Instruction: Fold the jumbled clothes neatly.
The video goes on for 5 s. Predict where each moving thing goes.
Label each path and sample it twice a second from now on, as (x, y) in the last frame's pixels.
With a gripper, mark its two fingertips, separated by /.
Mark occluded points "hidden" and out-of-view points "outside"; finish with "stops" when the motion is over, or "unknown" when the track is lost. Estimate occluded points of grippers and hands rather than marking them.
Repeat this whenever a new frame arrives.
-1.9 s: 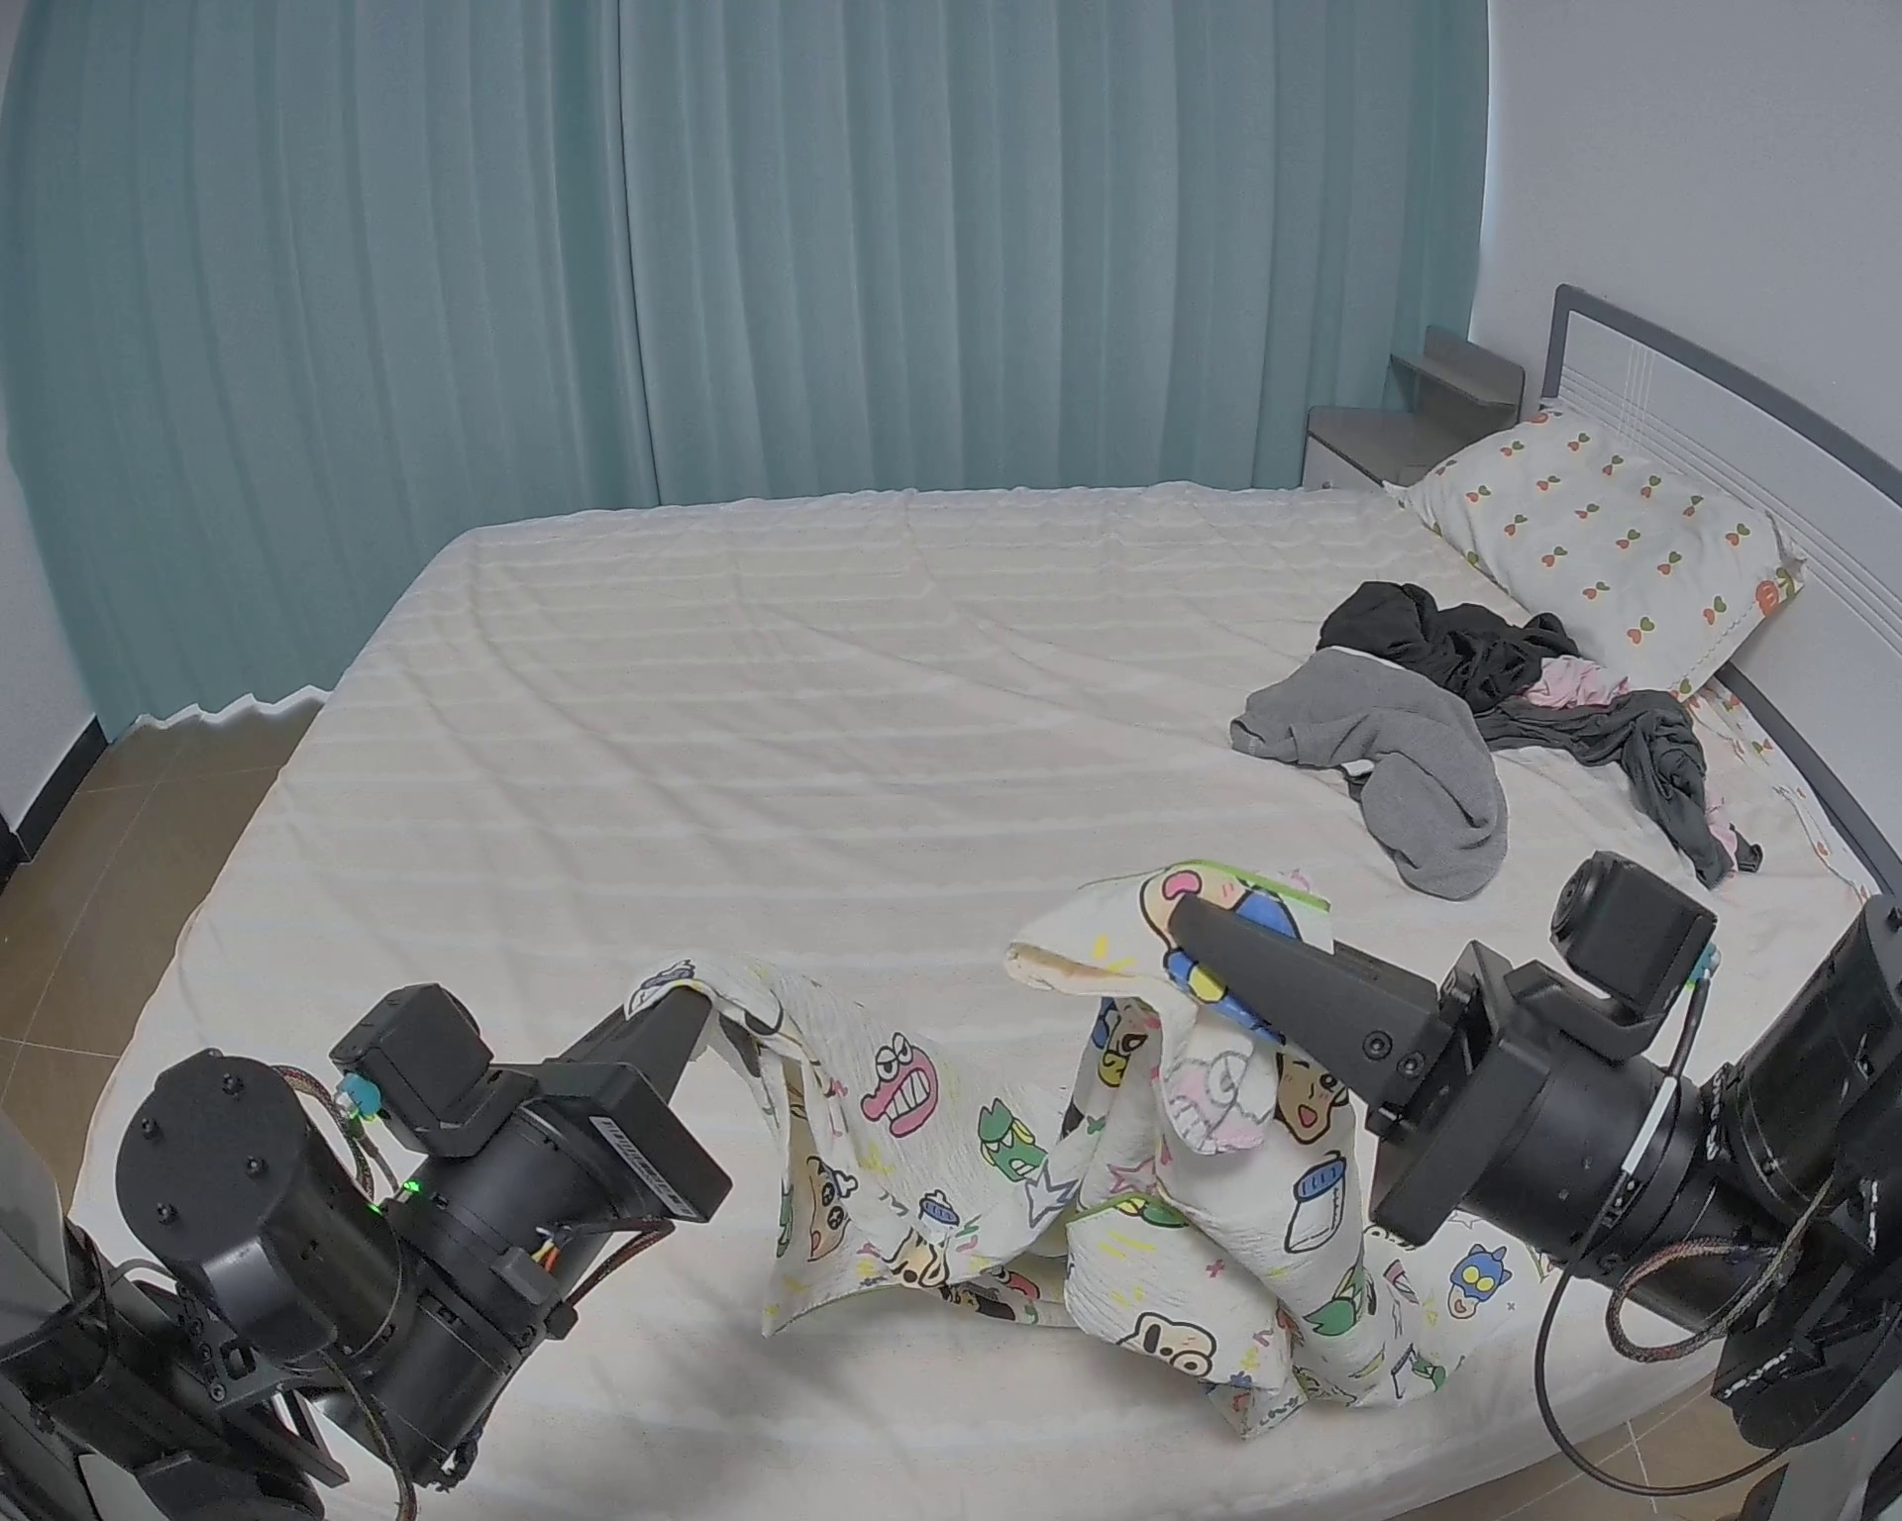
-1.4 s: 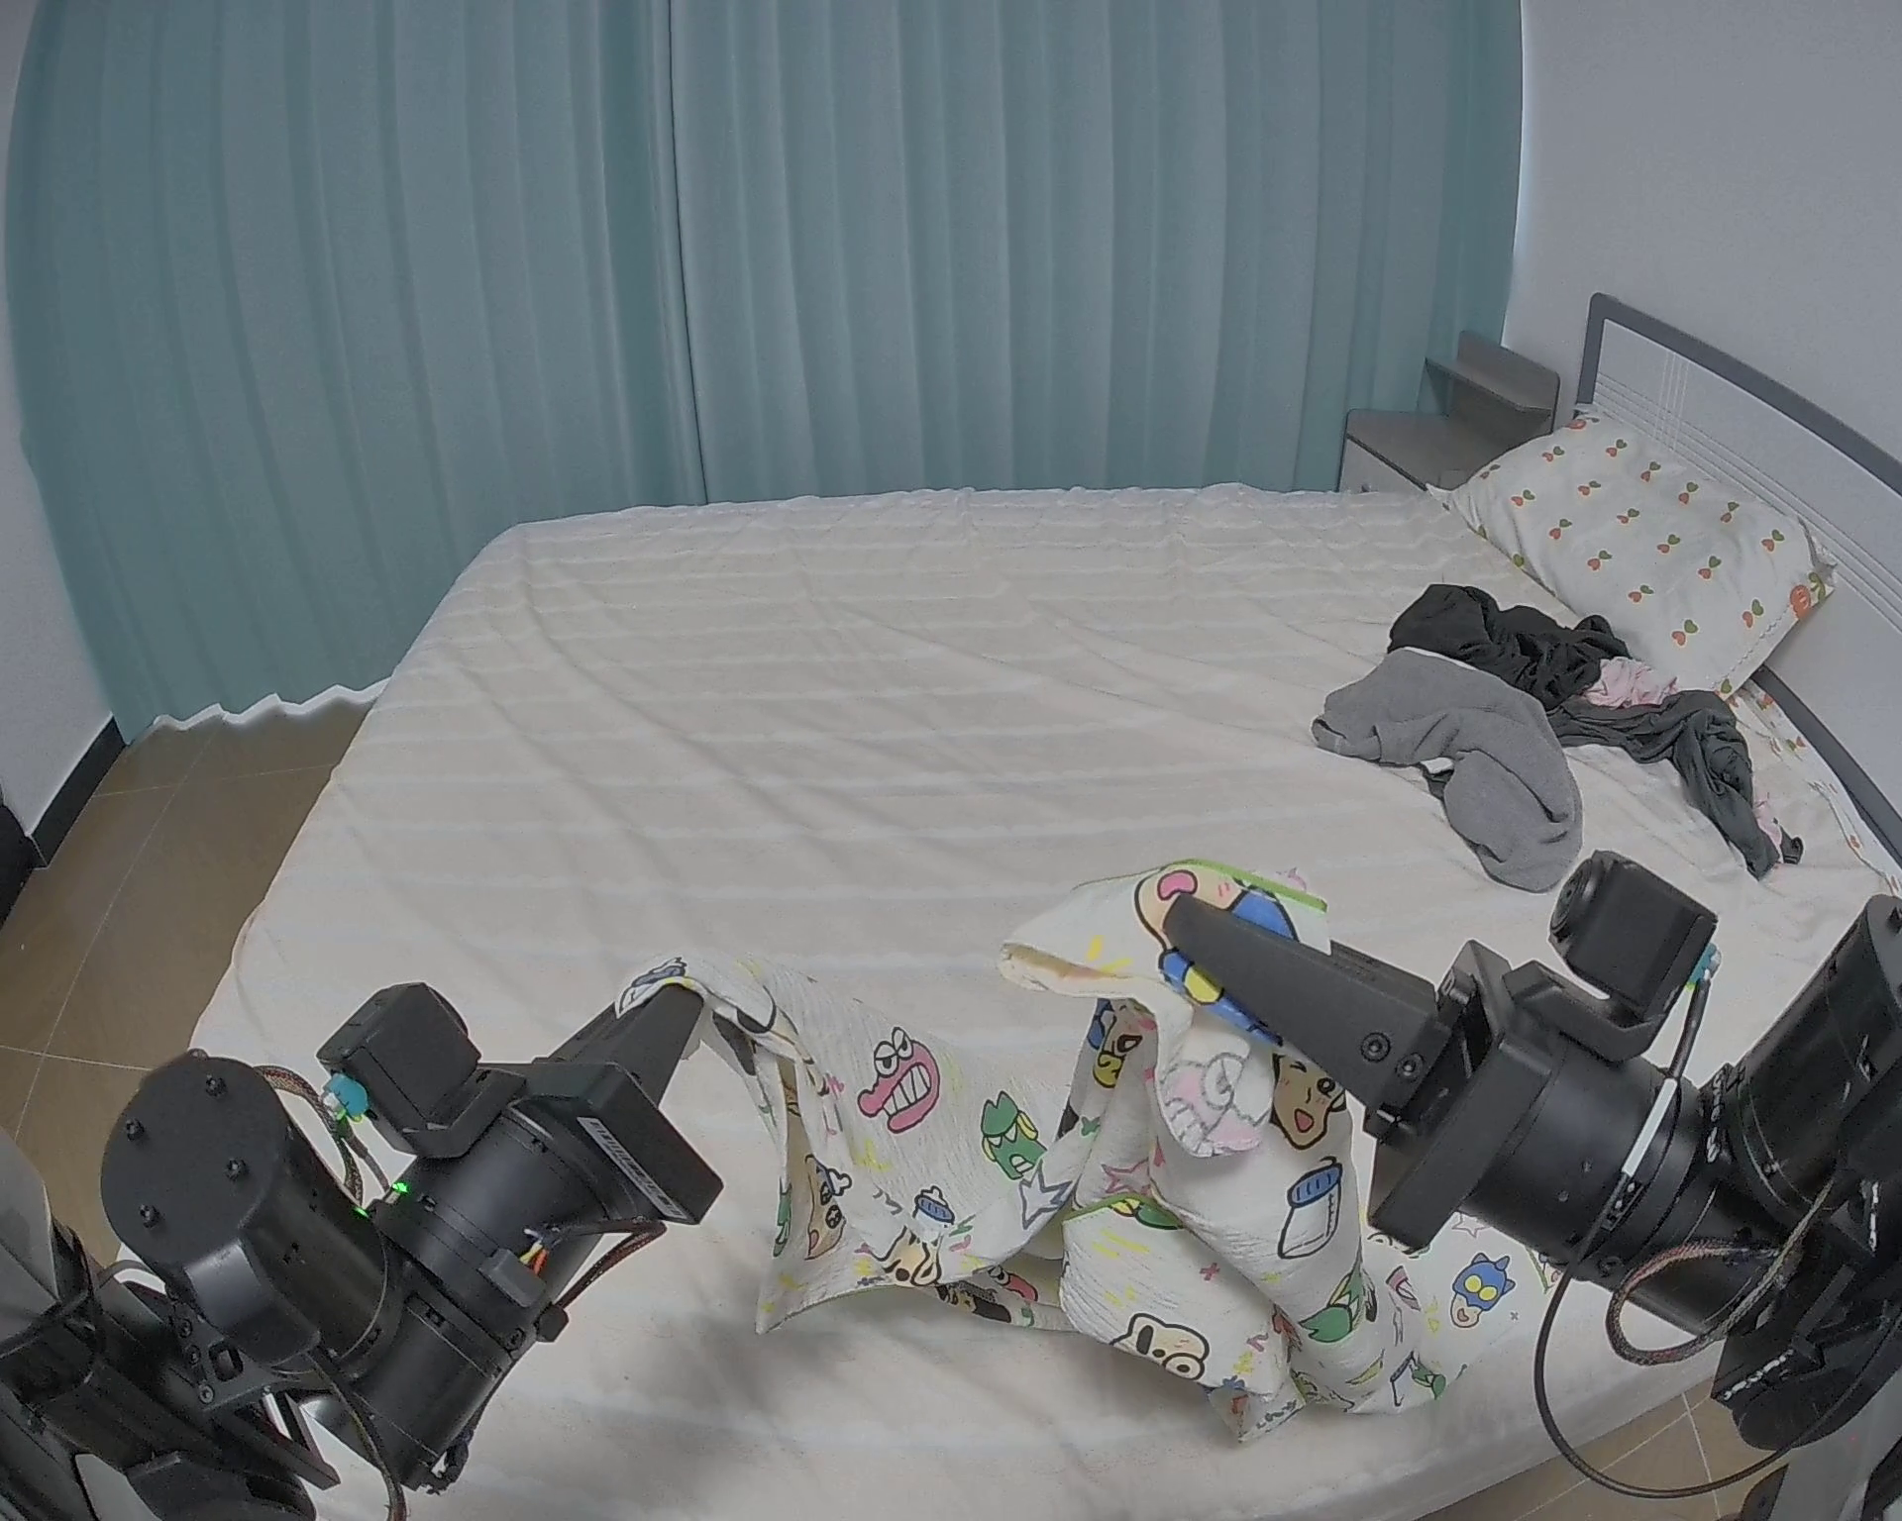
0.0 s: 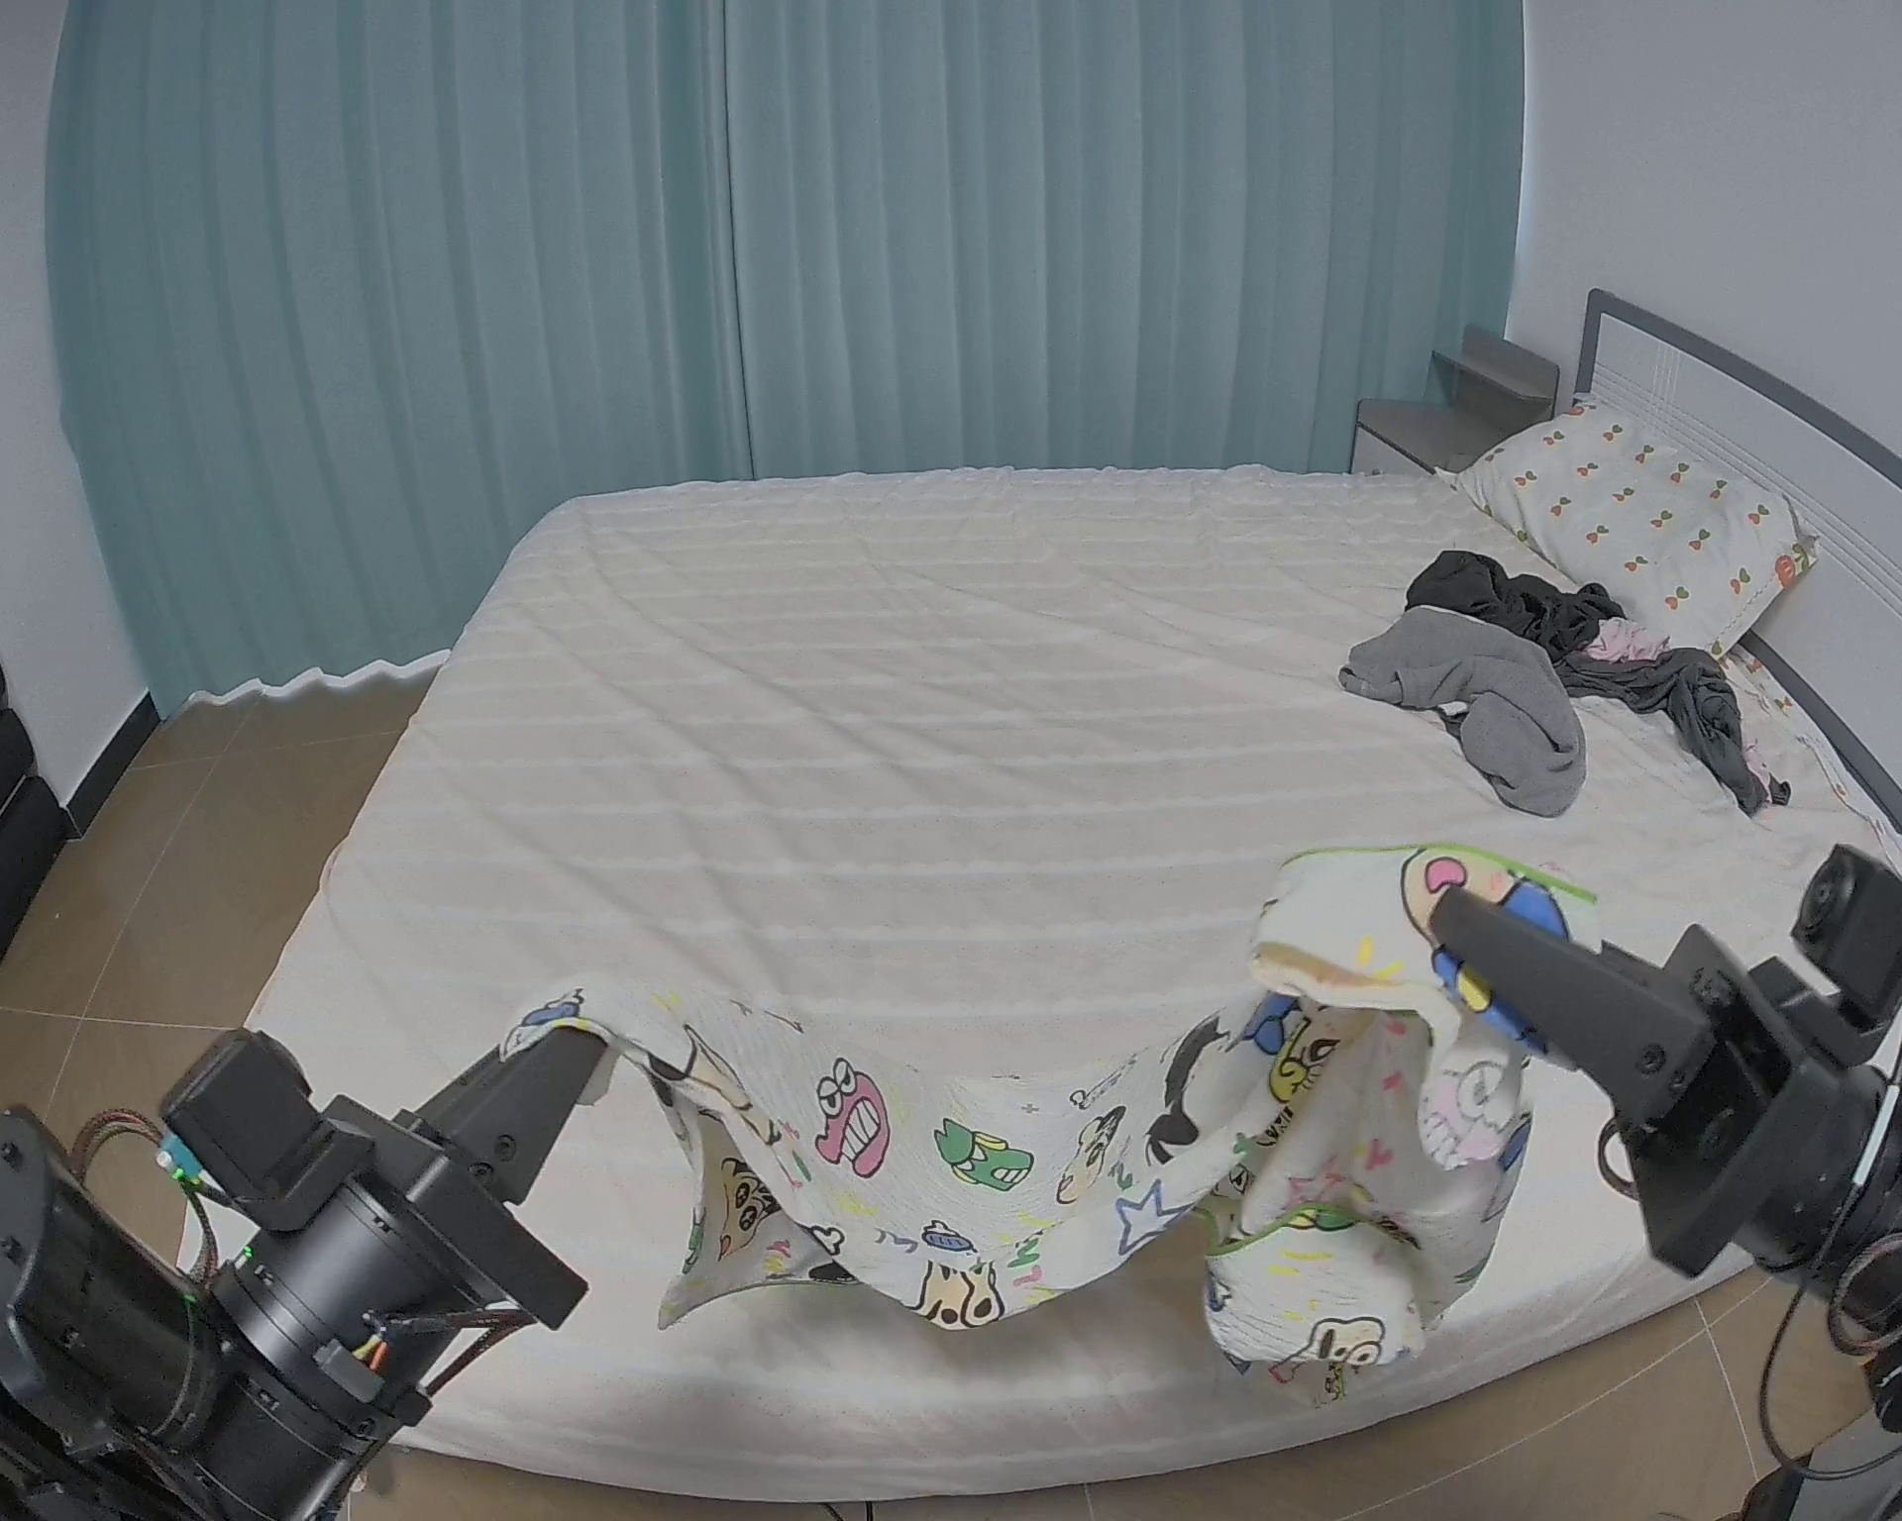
white cartoon-print pajama shirt: (1174, 1159) (1174, 1242) (1123, 1322) (1126, 1288) (1128, 1255) (1106, 1228) (1066, 1205) (1027, 1182) (1014, 1205) (1010, 1242) (1010, 1242)
robot's left gripper: (580, 985)/(587, 986) (375, 900)/(379, 900) (263, 869)/(265, 869) (418, 1036)/(424, 1037) (564, 993)/(570, 992) (641, 866)/(648, 863) (666, 819)/(672, 816) (677, 816)/(682, 814) (585, 864)/(686, 807) (546, 902)/(639, 835) (505, 990)/(581, 885)
robot's right gripper: (1486, 893)/(1486, 888) (1879, 770)/(1868, 765) outside (1659, 772)/(1655, 772) (1483, 778)/(1485, 778) (1357, 747)/(1362, 749) (1286, 724)/(1291, 726) (1248, 760)/(1255, 762) (1200, 750)/(1293, 796) (1276, 833)/(1363, 885) (1327, 1097)/(1426, 1134)

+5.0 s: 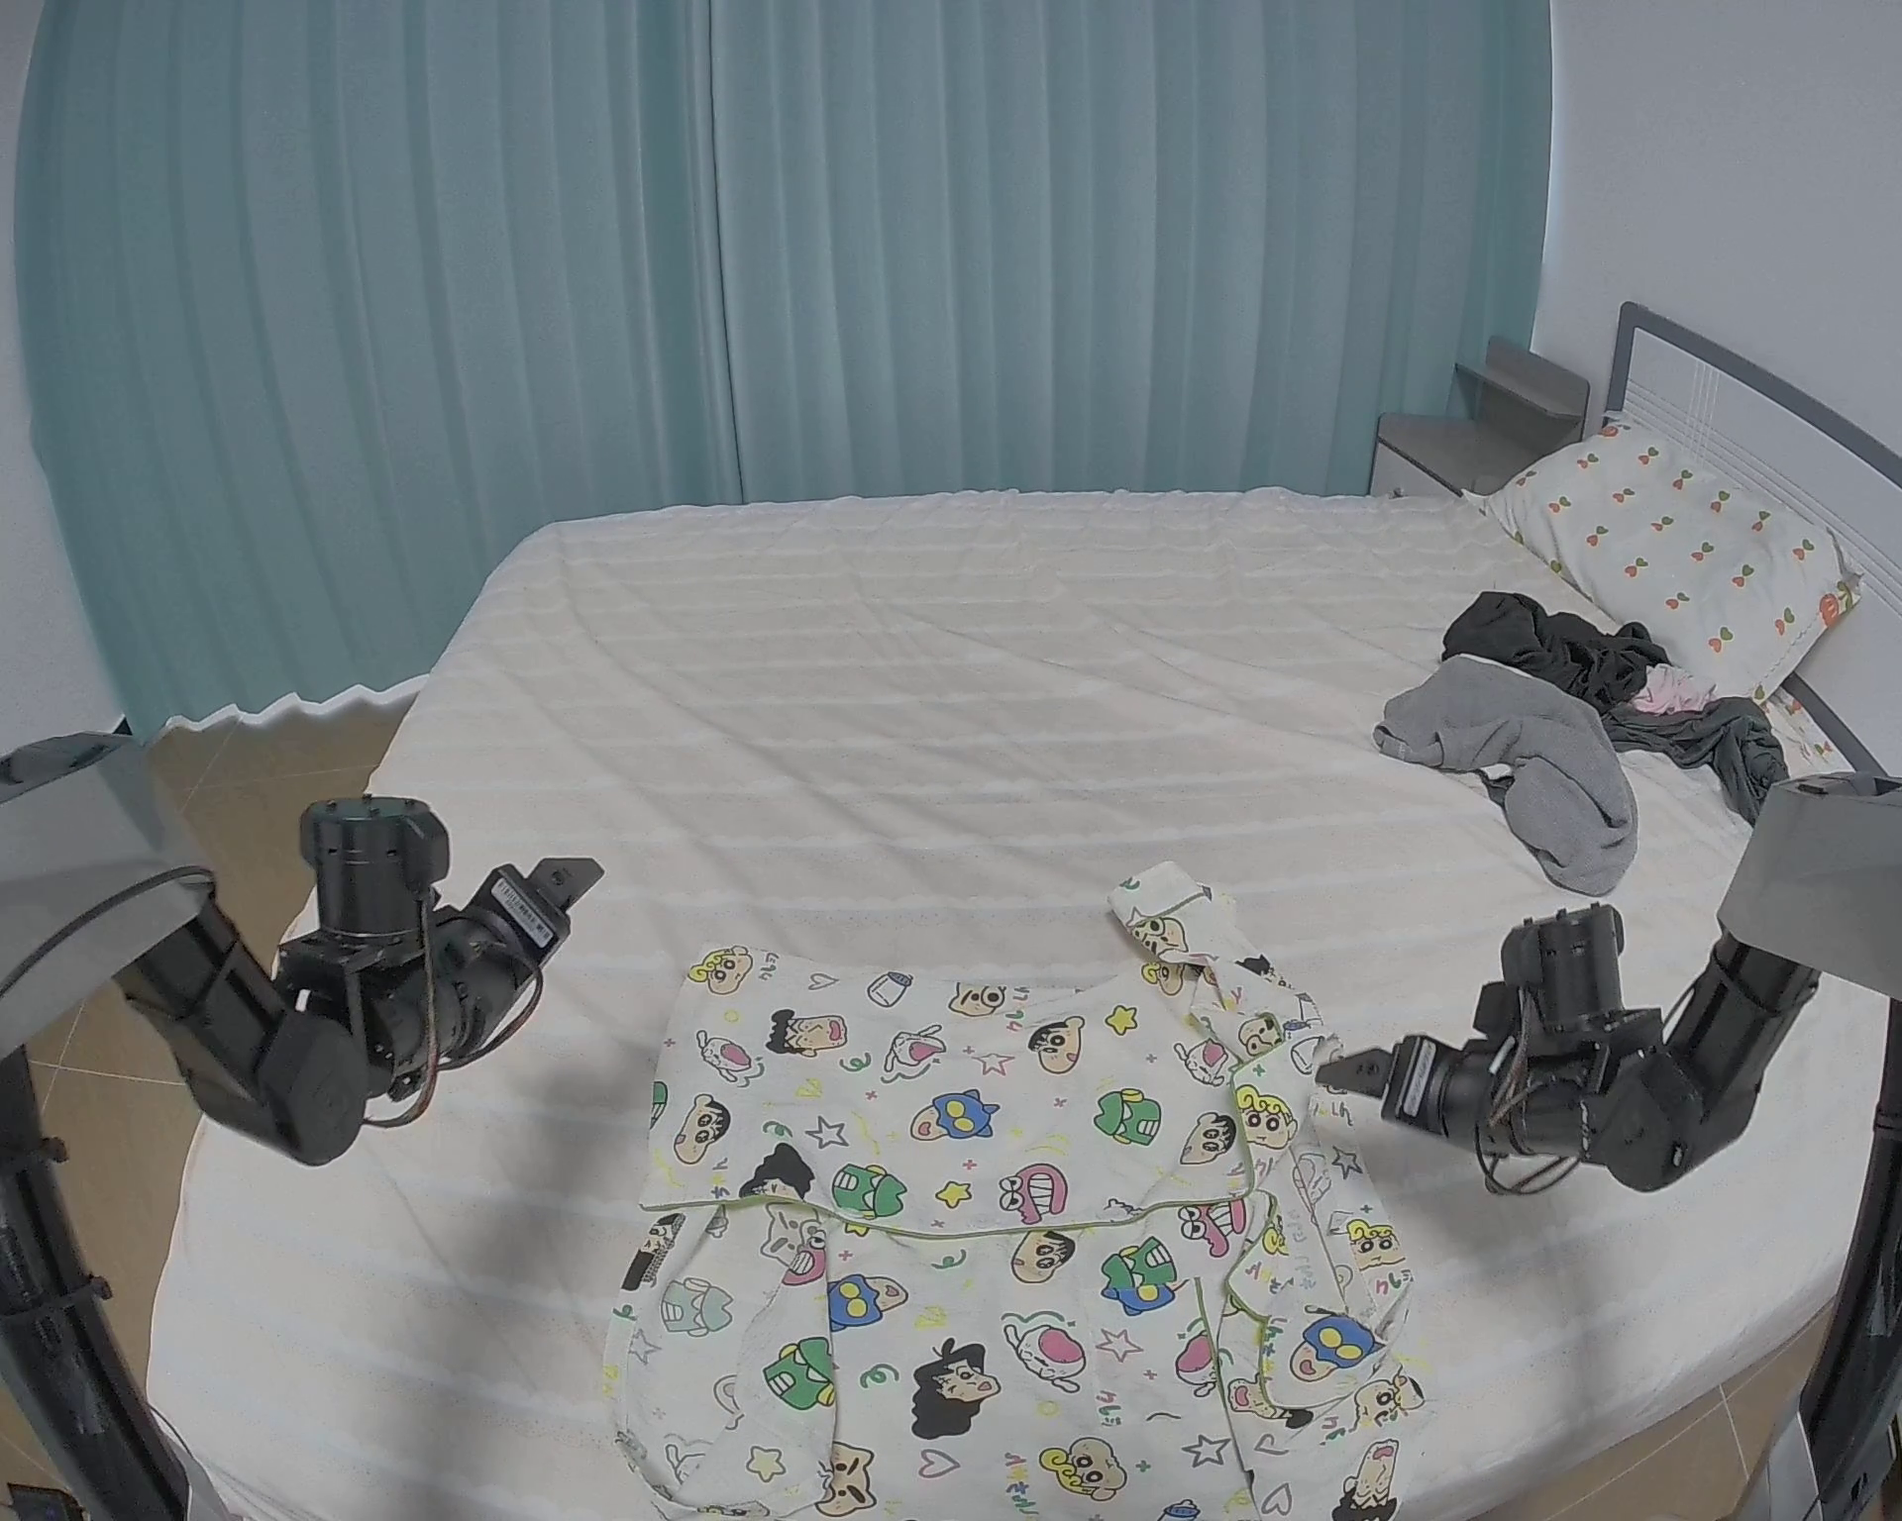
white cartoon-print pajama shirt: (1010, 1242) (1010, 1242) (1010, 1242) (1020, 1241) (1045, 1239) (1079, 1236) (1112, 1233) (1112, 1233) (1112, 1233) (1109, 1224) (1065, 1196)
robot's left gripper: (505, 990)/(581, 885) (495, 1011)/(550, 884) (501, 1025)/(558, 900) (503, 1032)/(560, 908) (510, 1041)/(570, 918) (518, 1051)/(580, 930) (522, 1064)/(586, 944) (590, 1135)/(664, 1025) (593, 1131)/(659, 1024) (611, 1153)/(678, 1046) (611, 1151)/(678, 1044)
robot's right gripper: (1327, 1097)/(1426, 1134) (1309, 1224)/(1411, 1242) (1303, 1209)/(1382, 1227) (1358, 1202)/(1362, 1203) (1490, 1167)/(1494, 1168) (1584, 1122)/(1587, 1124) (1602, 1108)/(1616, 1116) (1525, 1023)/(1603, 1083) (1290, 912)/(1384, 983) (1239, 948)/(1336, 1017) (1227, 951)/(1324, 1019)

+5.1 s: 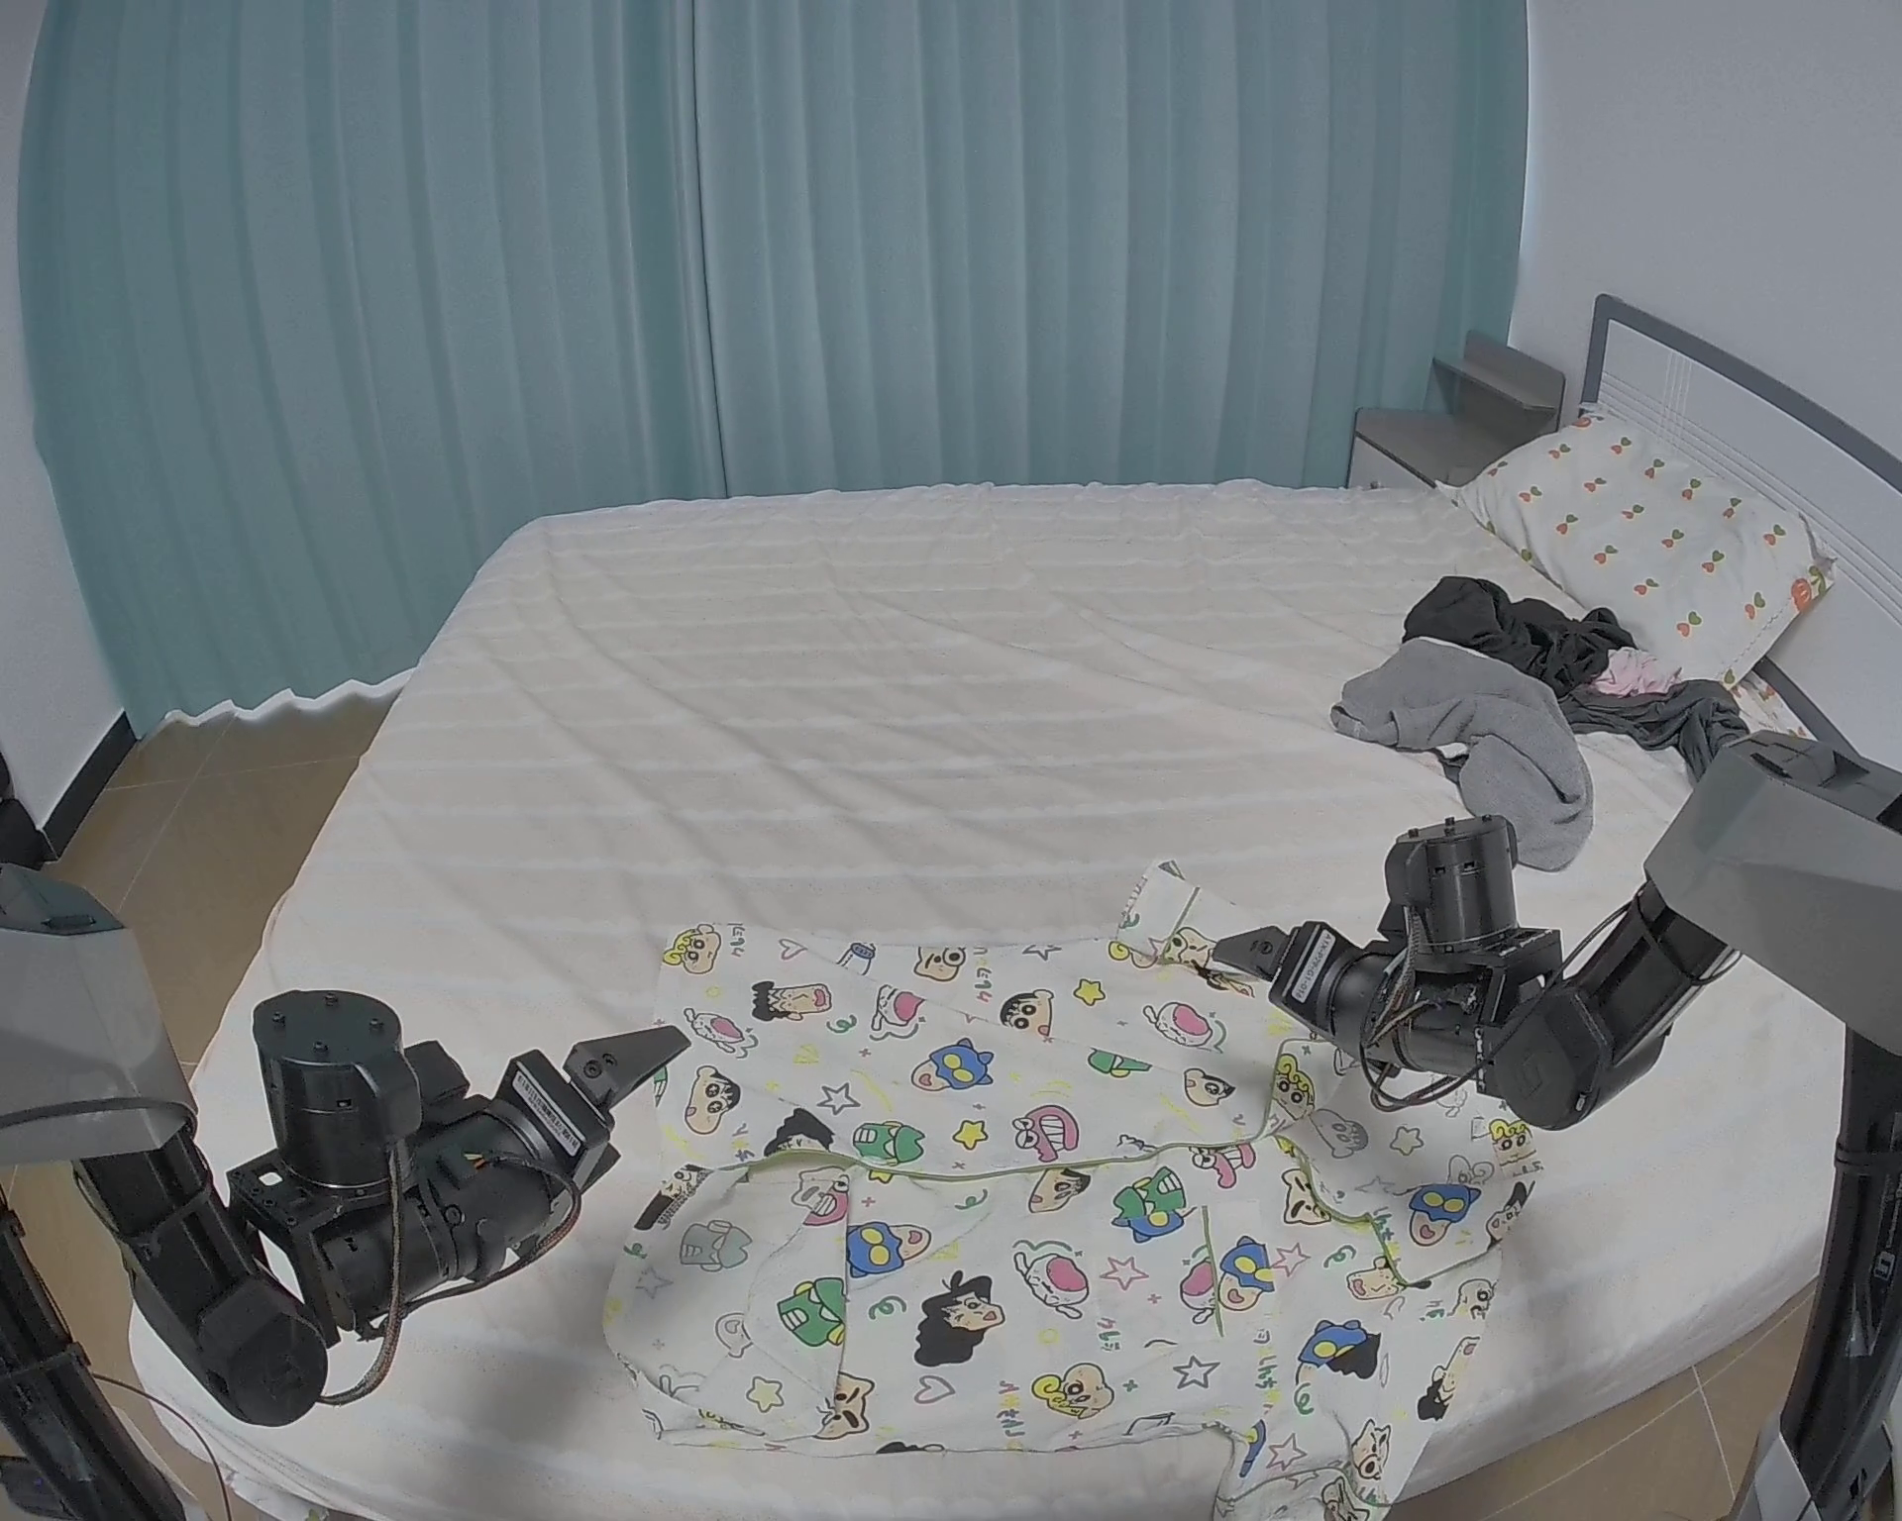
robot's left gripper: (611, 1151)/(678, 1044) (611, 1150)/(678, 1044) (611, 1157)/(680, 1052) (611, 1163)/(681, 1058) (611, 1164)/(680, 1059) (610, 1164)/(679, 1060) (613, 1164)/(683, 1060) (611, 1162)/(681, 1057) (610, 1051)/(690, 966) (633, 1043)/(723, 993) (639, 1053)/(732, 1016)
robot's right gripper: (1217, 954)/(1316, 1021) (1187, 937)/(1285, 1006) (1169, 949)/(1266, 1013) (1237, 819)/(1317, 893) (1297, 834)/(1372, 908) (1276, 914)/(1358, 976) (1328, 932)/(1331, 935) (1350, 898)/(1354, 901) (1317, 898)/(1402, 957) (1308, 912)/(1397, 969) (1311, 929)/(1403, 986)

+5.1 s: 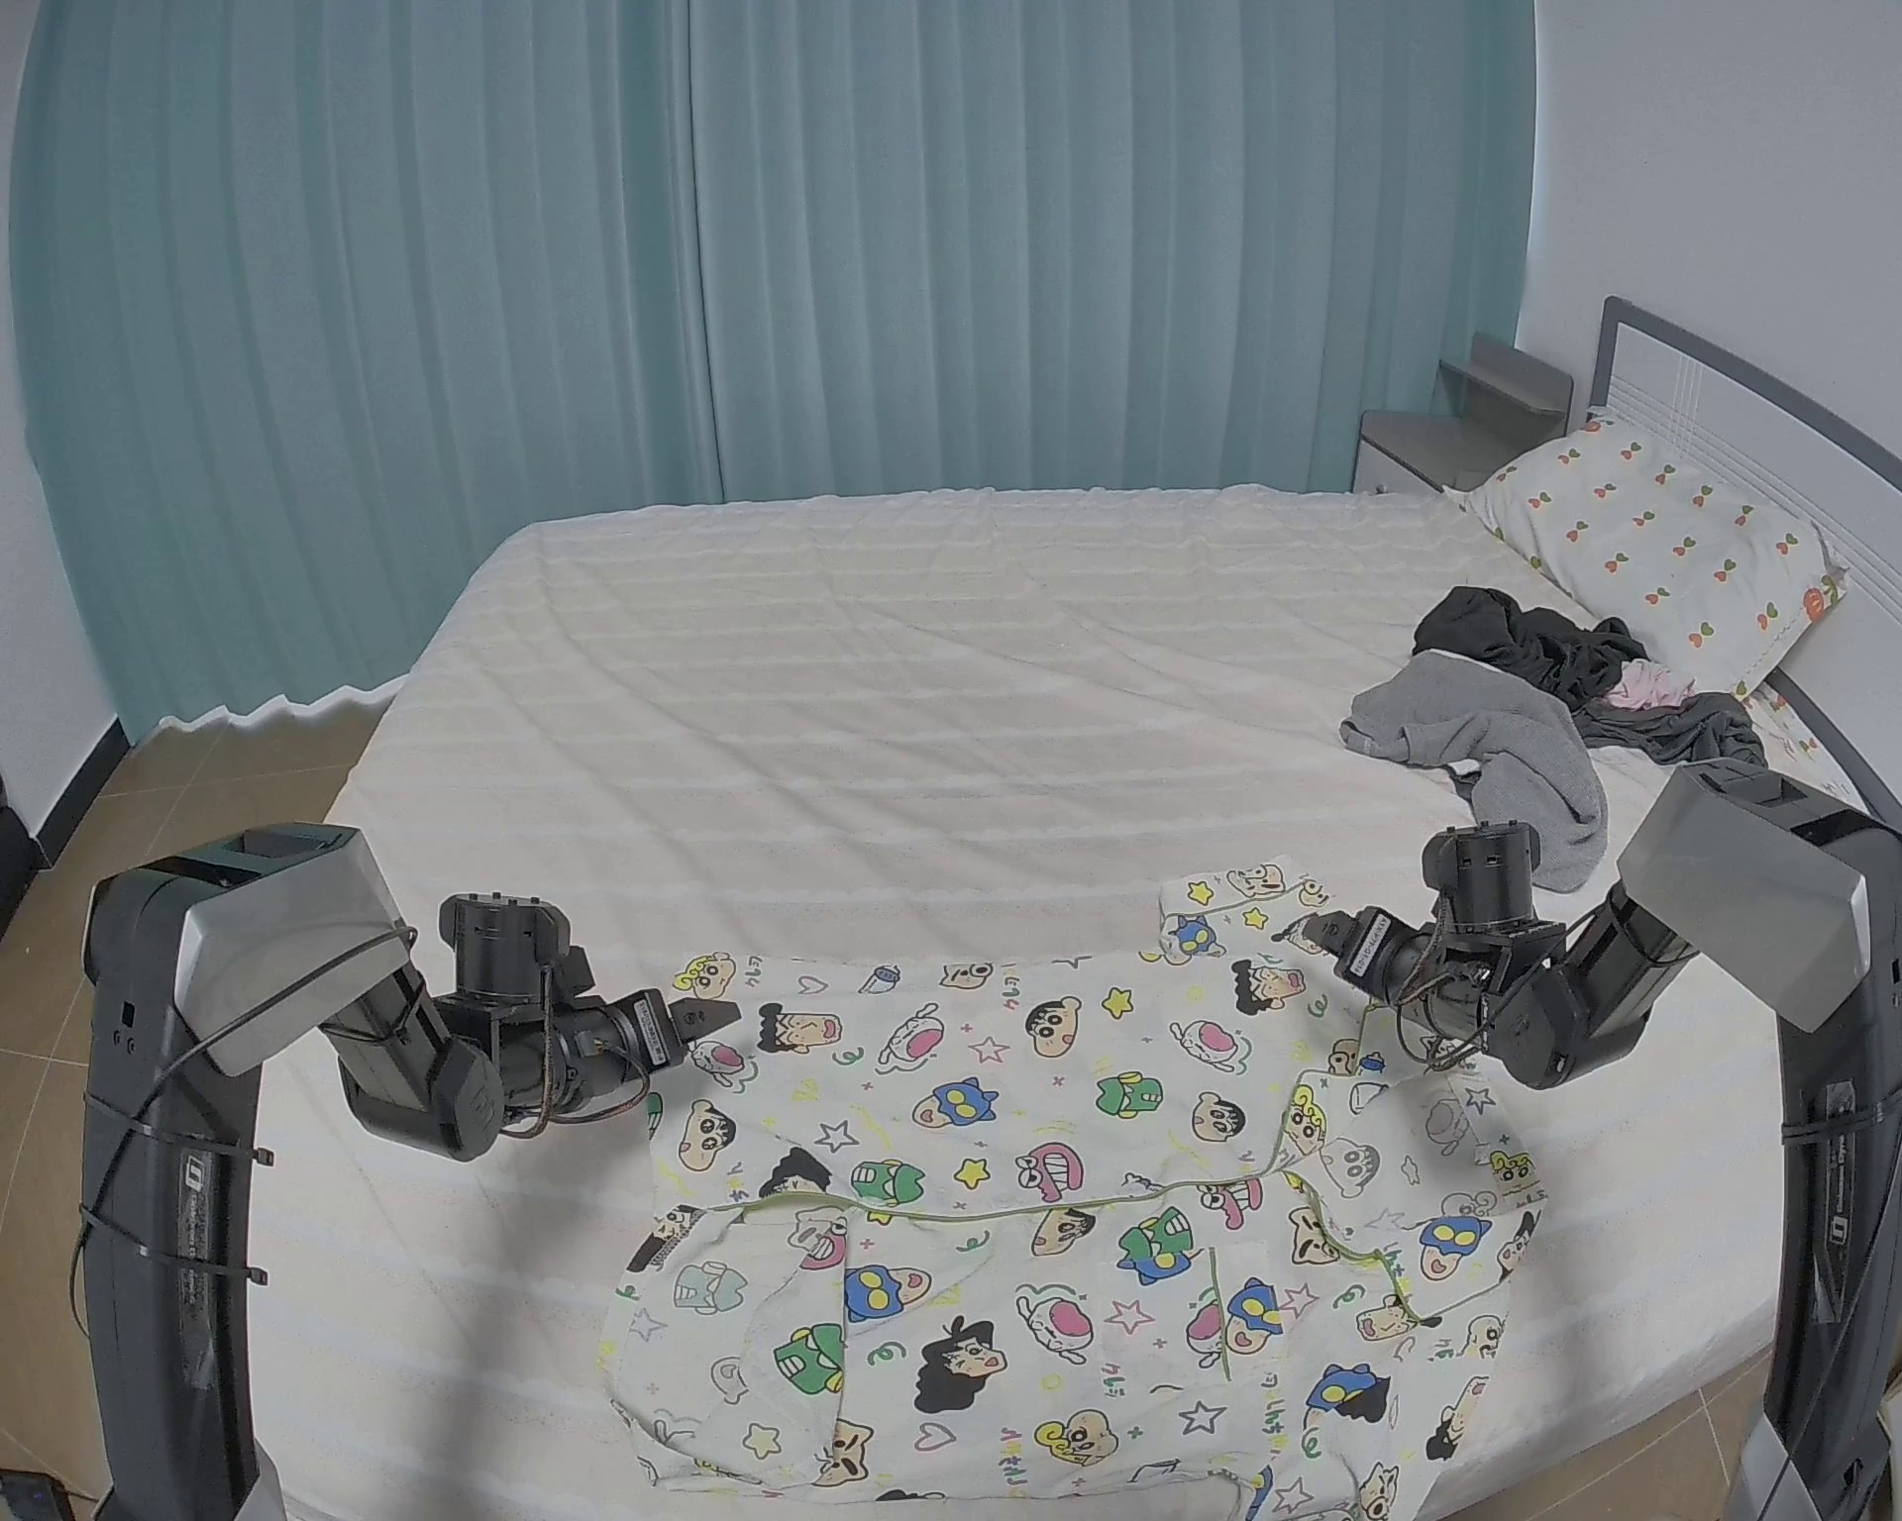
white cartoon-print pajama shirt: (1070, 1206) (1070, 1206) (1067, 1206) (1065, 1204) (1055, 1194) (1053, 1190) (1052, 1186) (1052, 1187) (1051, 1173) (1048, 1148) (1046, 1123)
robot's left gripper: (640, 1054)/(732, 1017) (670, 1055)/(765, 1020) (703, 1024)/(709, 1021) (674, 997)/(678, 995) (640, 946)/(644, 944) (635, 946)/(639, 943) (623, 915)/(627, 912) (630, 916)/(633, 914) (620, 948)/(624, 945) (591, 1023)/(594, 1020) (656, 1159)/(660, 1155)
robot's right gripper: (1311, 930)/(1403, 987) (1314, 931)/(1407, 988) (1319, 952)/(1415, 1002) (1332, 948)/(1423, 996) (1319, 951)/(1392, 989) (1351, 933)/(1355, 935) (1367, 884)/(1372, 887) (1353, 865)/(1393, 889) (1345, 910)/(1435, 960) (1357, 1037)/(1463, 1075) (1351, 1136)/(1453, 1177)

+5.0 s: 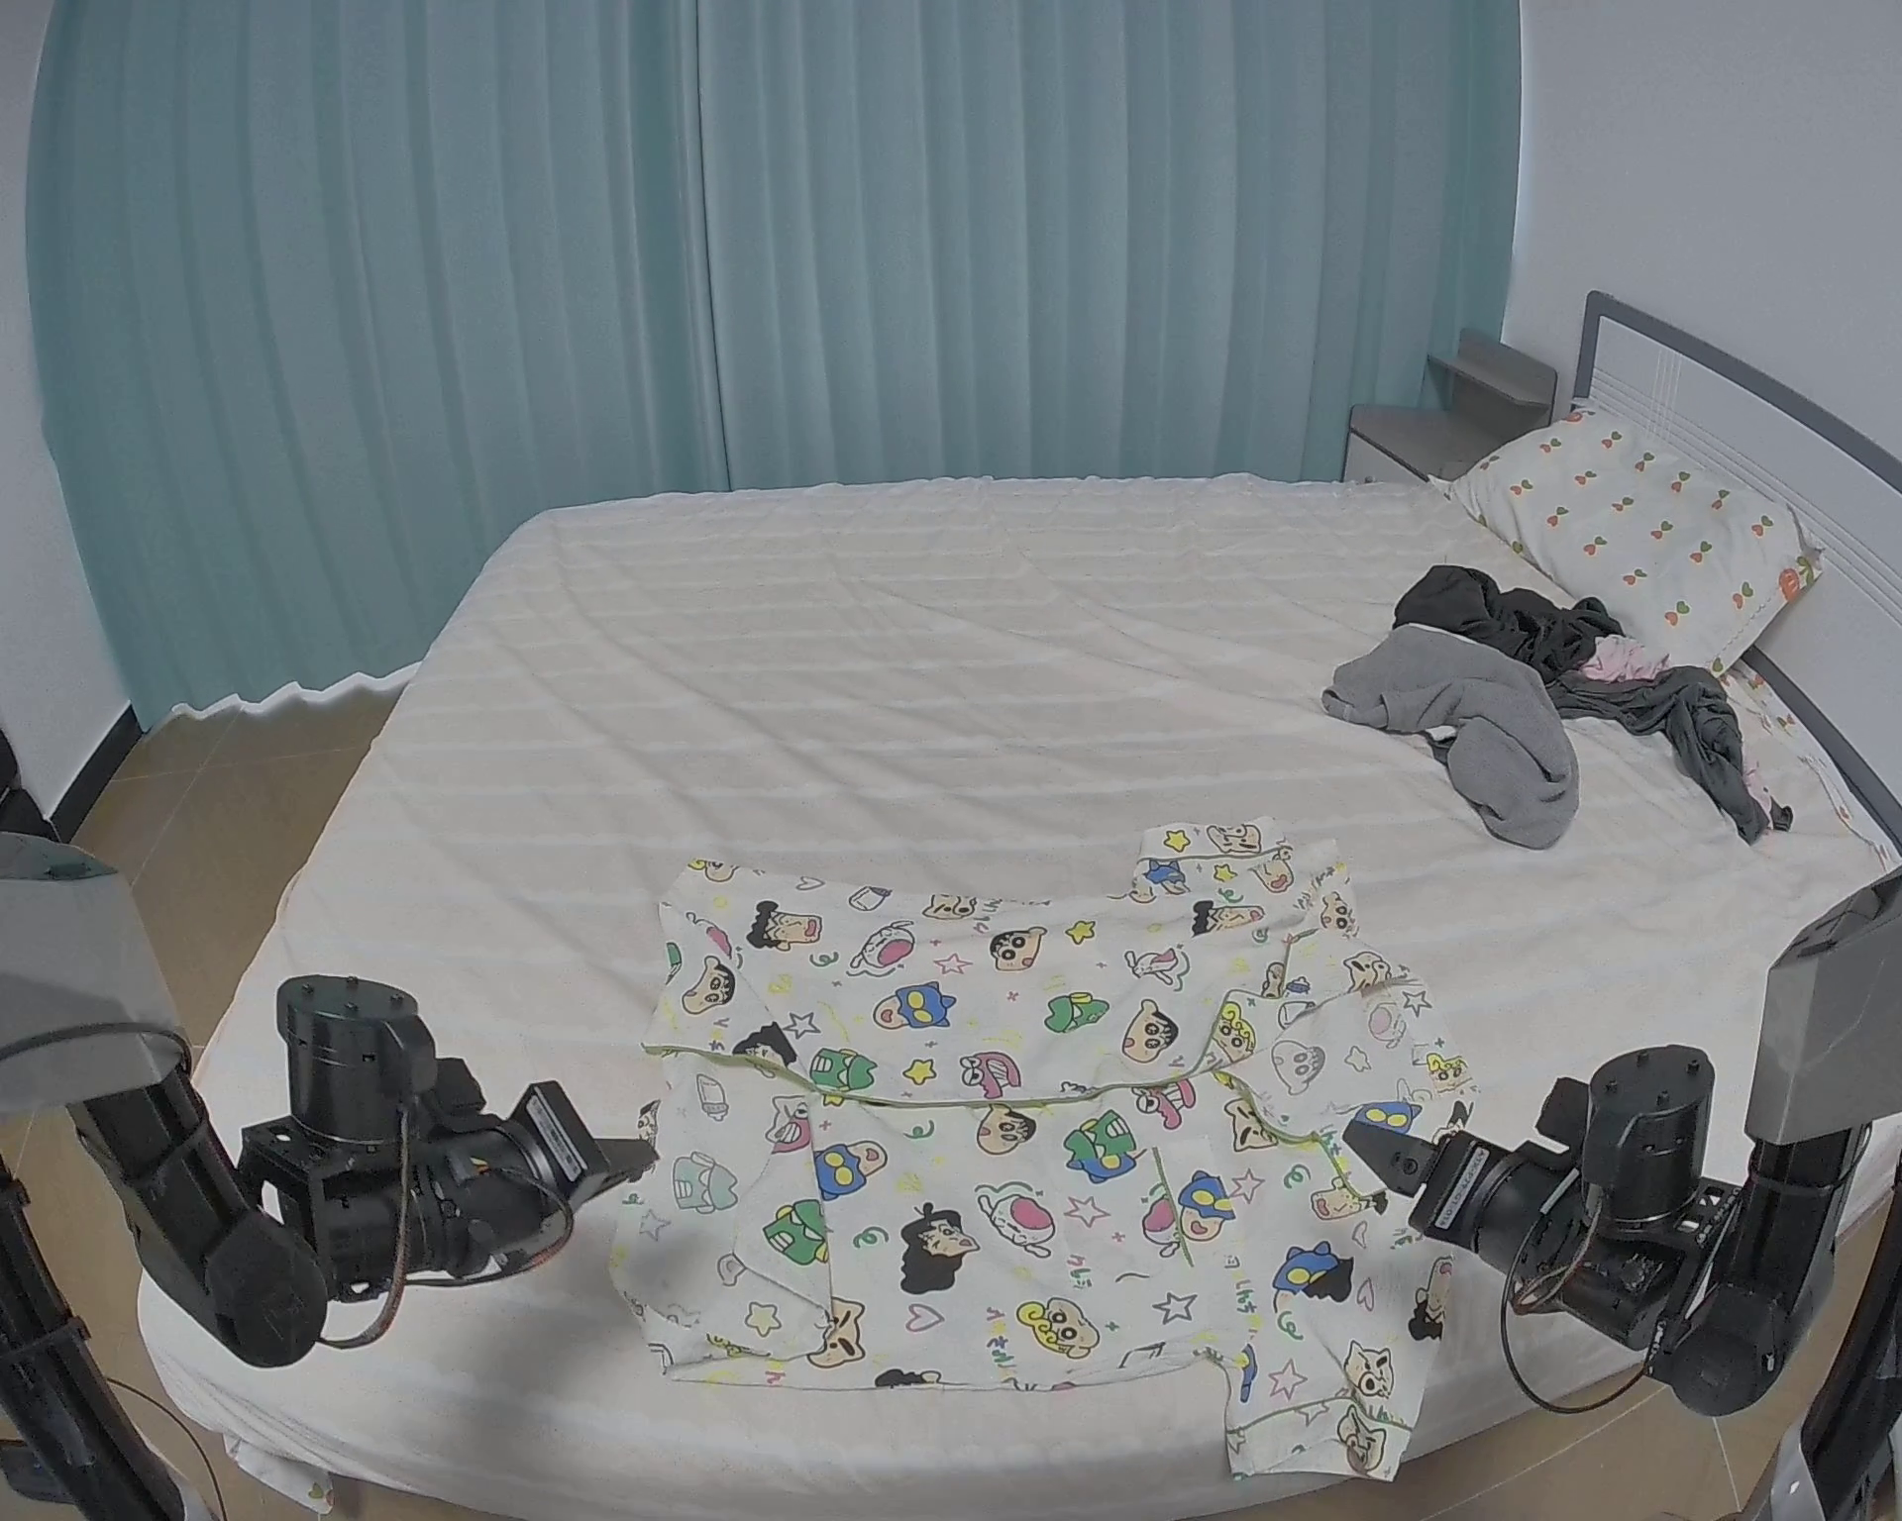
robot's left gripper: (656, 1159)/(660, 1155) (769, 1198)/(794, 1175) (747, 1244)/(854, 1164) (754, 1254)/(872, 1191) (794, 1207)/(801, 1203) (696, 1132)/(701, 1129) (617, 1055)/(621, 1052) (591, 1062)/(600, 1055) (562, 1110)/(638, 1030) (540, 1218)/(634, 1174) (551, 1274)/(655, 1246)
robot's right gripper: (1351, 1136)/(1453, 1177) (1328, 1166)/(1433, 1203) (1325, 1169)/(1430, 1206) (1324, 1172)/(1429, 1208) (1324, 1172)/(1430, 1208) (1325, 1170)/(1430, 1207) (1325, 1171)/(1430, 1207) (1326, 1170)/(1432, 1206) (1348, 1186)/(1455, 1222) (1348, 1230)/(1460, 1257) (1334, 1250)/(1448, 1272)

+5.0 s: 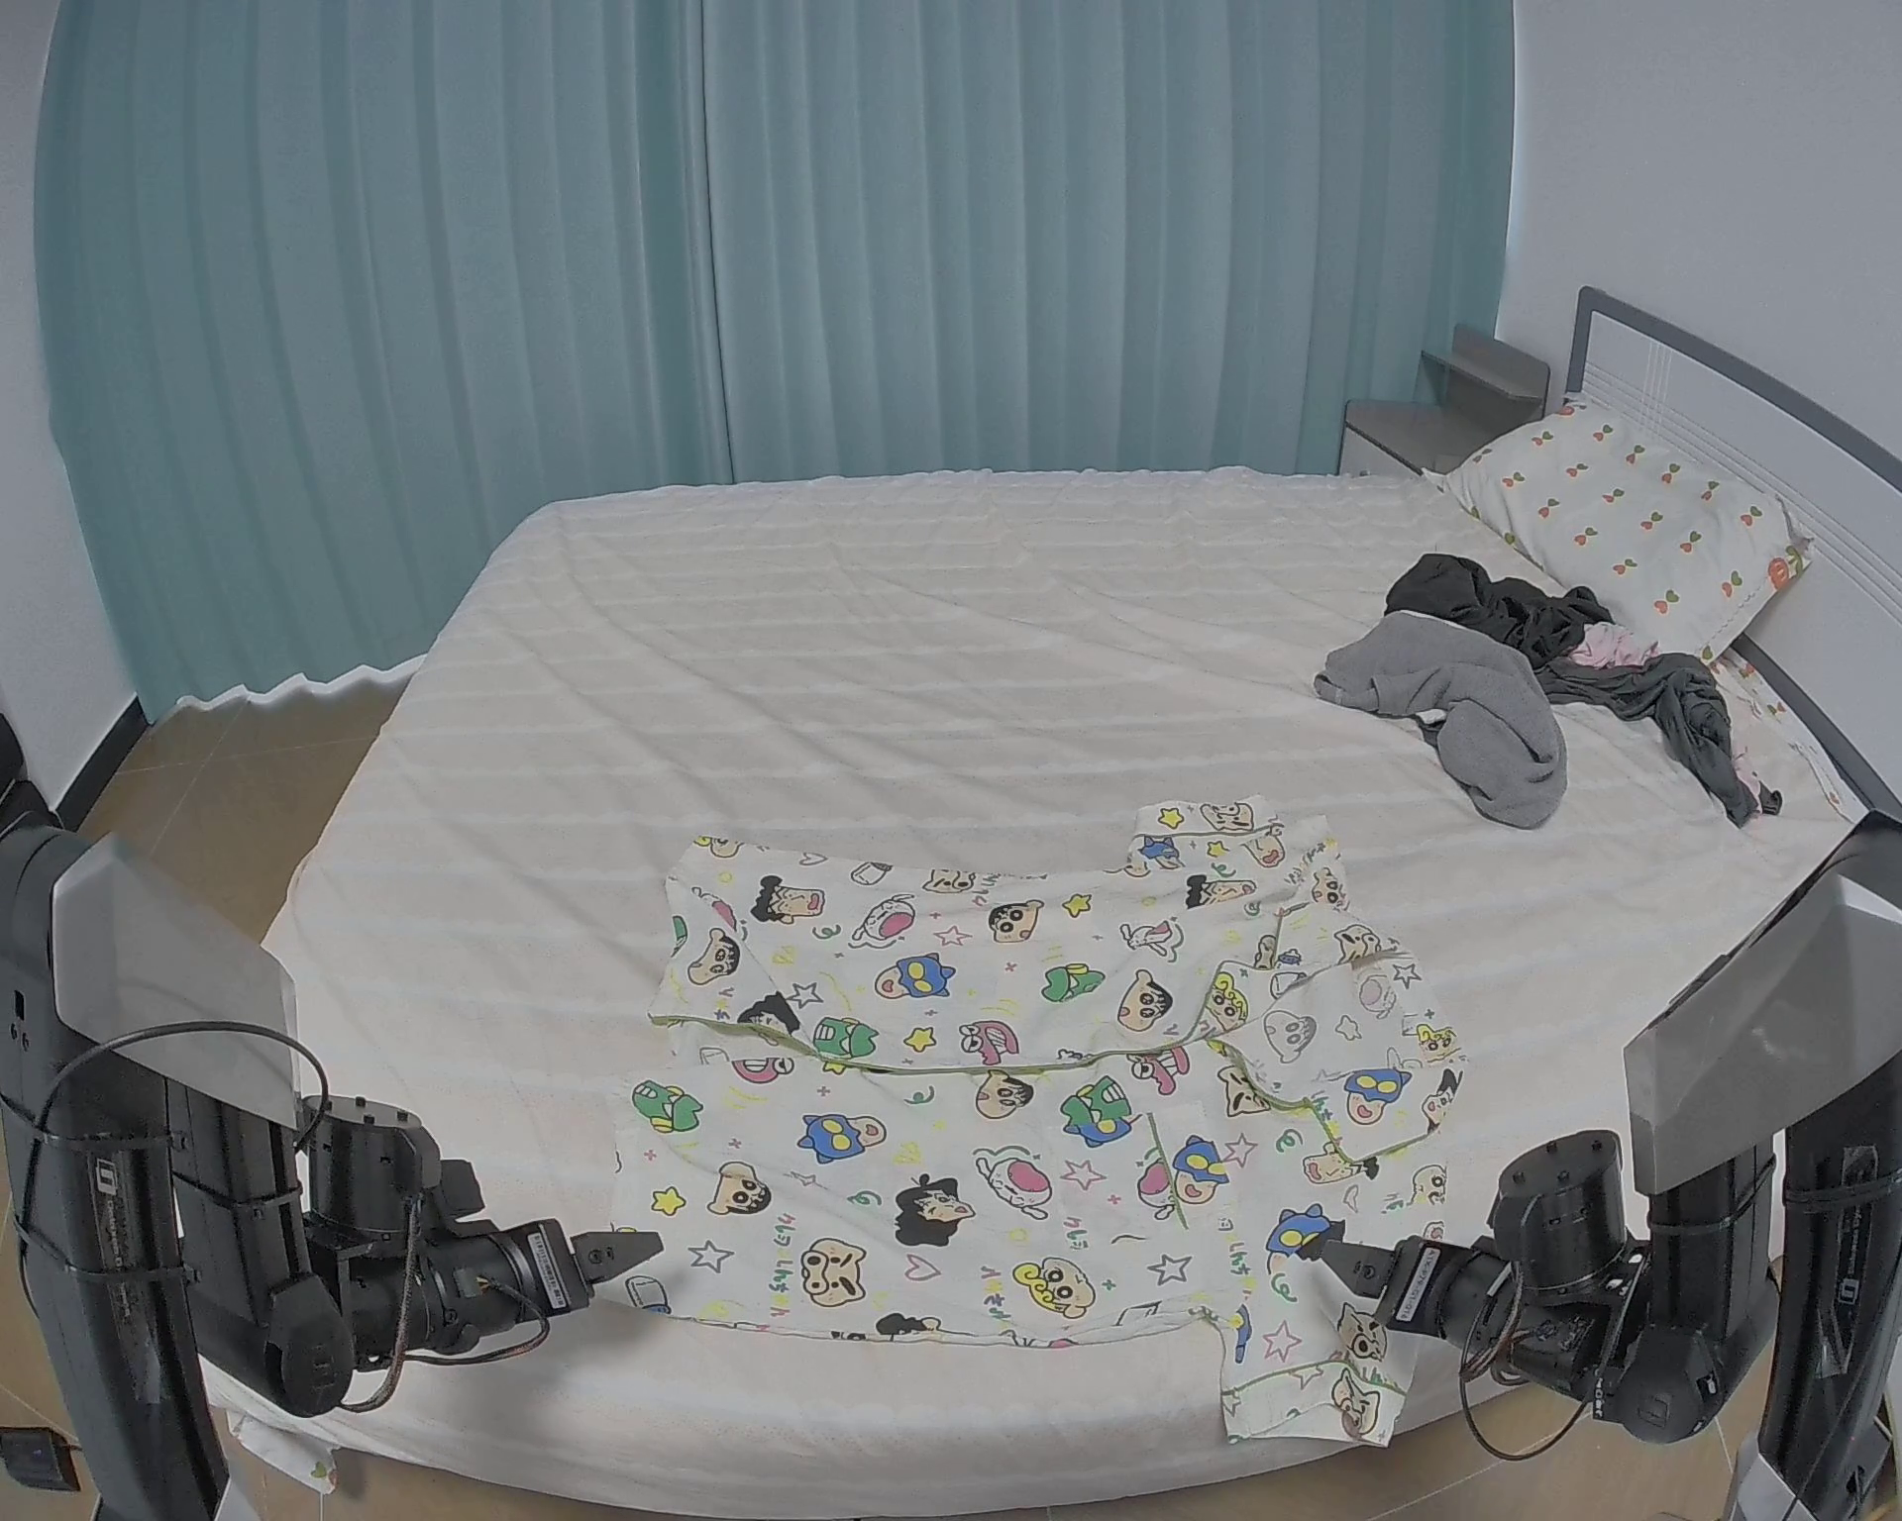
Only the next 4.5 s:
robot's left gripper: (551, 1274)/(655, 1246) (550, 1261)/(655, 1235) (557, 1267)/(661, 1240) (558, 1264)/(662, 1237) (556, 1218)/(660, 1183) (585, 1215)/(696, 1192) (617, 1241)/(696, 1232) (599, 1303)/(604, 1302) (585, 1339)/(591, 1339) (585, 1331)/(591, 1331)
robot's right gripper: (1334, 1250)/(1448, 1272) (1328, 1301)/(1447, 1313) (1326, 1308)/(1422, 1313) (1373, 1336)/(1378, 1336) (1388, 1354)/(1393, 1354) (1385, 1353)/(1391, 1353) (1383, 1354)/(1388, 1354) (1383, 1357)/(1388, 1357) (1387, 1380)/(1392, 1379) (1387, 1363)/(1393, 1362)

